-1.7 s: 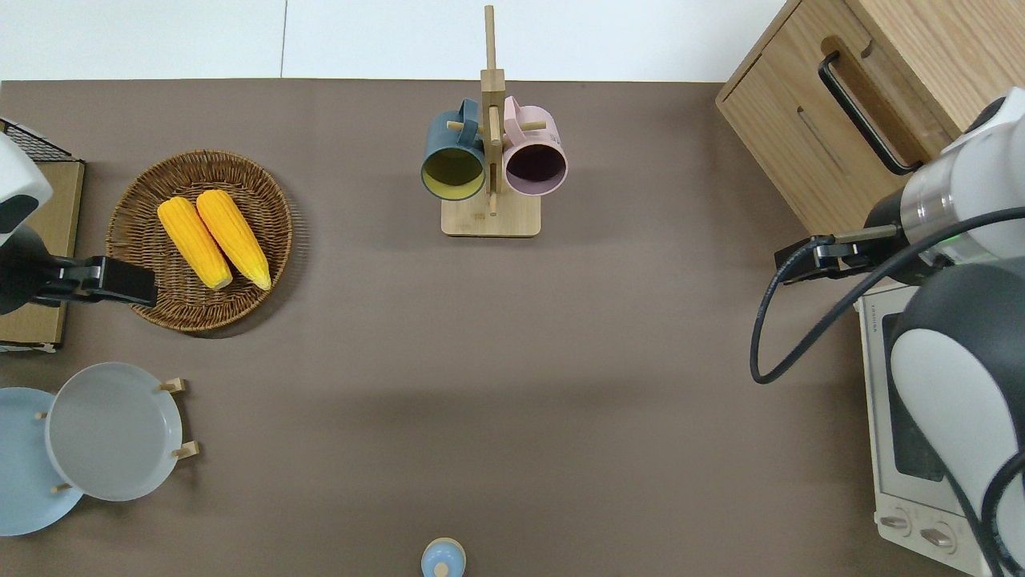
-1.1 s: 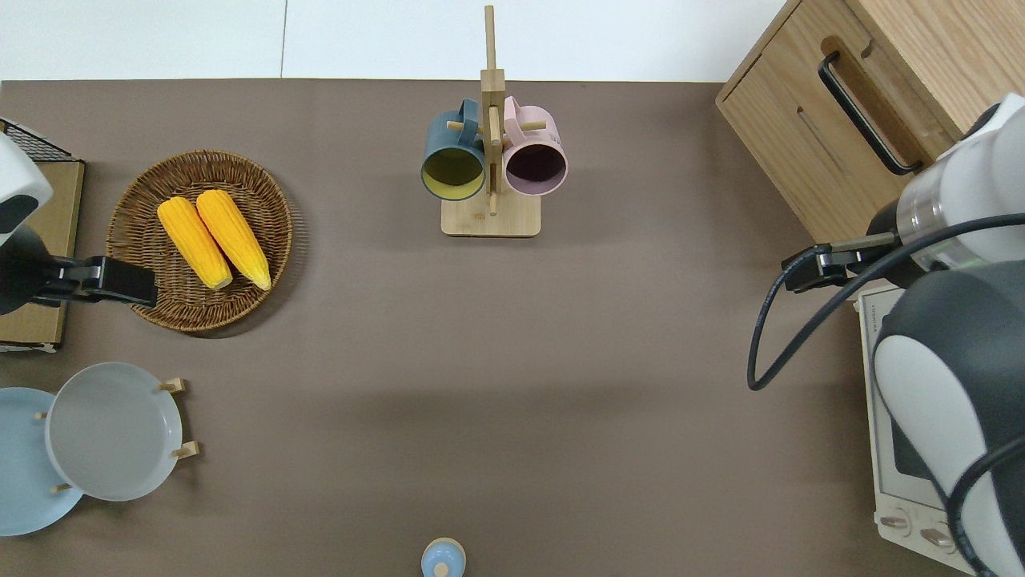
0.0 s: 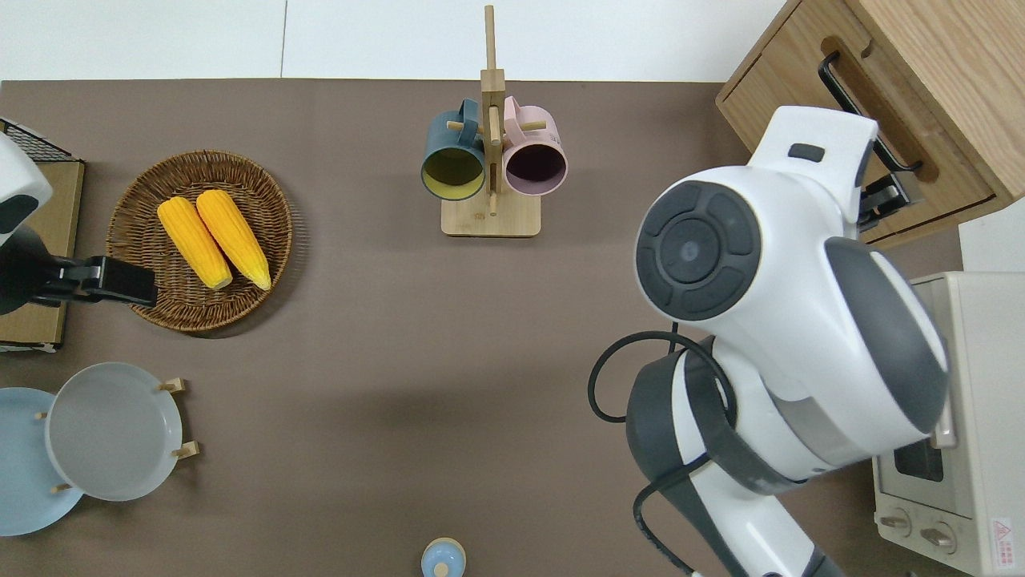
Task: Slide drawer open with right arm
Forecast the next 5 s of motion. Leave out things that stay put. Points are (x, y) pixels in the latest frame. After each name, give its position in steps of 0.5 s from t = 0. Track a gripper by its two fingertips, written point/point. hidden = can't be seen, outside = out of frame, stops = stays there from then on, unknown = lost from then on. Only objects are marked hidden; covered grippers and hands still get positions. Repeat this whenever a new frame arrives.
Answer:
wooden drawer with black handle: (958, 71) (958, 71) (958, 71) (958, 71) (958, 71) (958, 71) (958, 71) (958, 71) (941, 80) (872, 121) (830, 145)
right gripper: (910, 184)/(905, 202) (867, 134)/(862, 149) (841, 101)/(836, 112) (847, 93)/(841, 104) (872, 90)/(862, 101) (881, 86)/(869, 100) (876, 93)/(866, 103) (871, 98)/(863, 106) (852, 109)/(845, 117) (768, 156)/(762, 166) (718, 186)/(713, 196)

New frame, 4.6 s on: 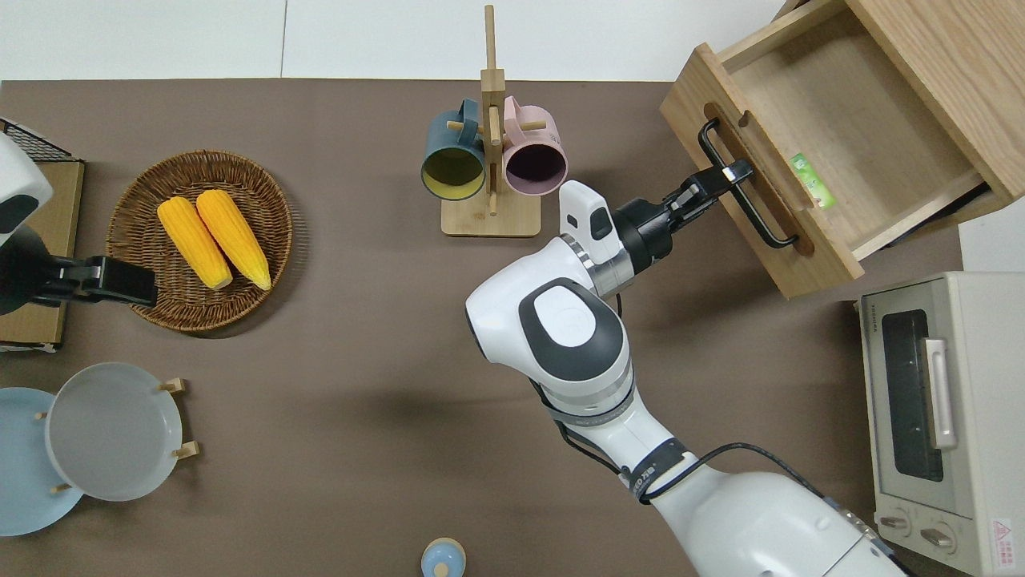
wooden drawer with black handle: (857, 130) (824, 149) (809, 158) stops
right gripper: (749, 167)/(743, 176) (710, 191)/(706, 200) (694, 201)/(689, 210) (684, 202)/(681, 212) (677, 198)/(673, 210) (670, 205)/(666, 217) (666, 227)/(662, 238) (690, 246)/(689, 259) (728, 252)/(728, 268) (778, 247)/(777, 266) (797, 238)/(795, 258)

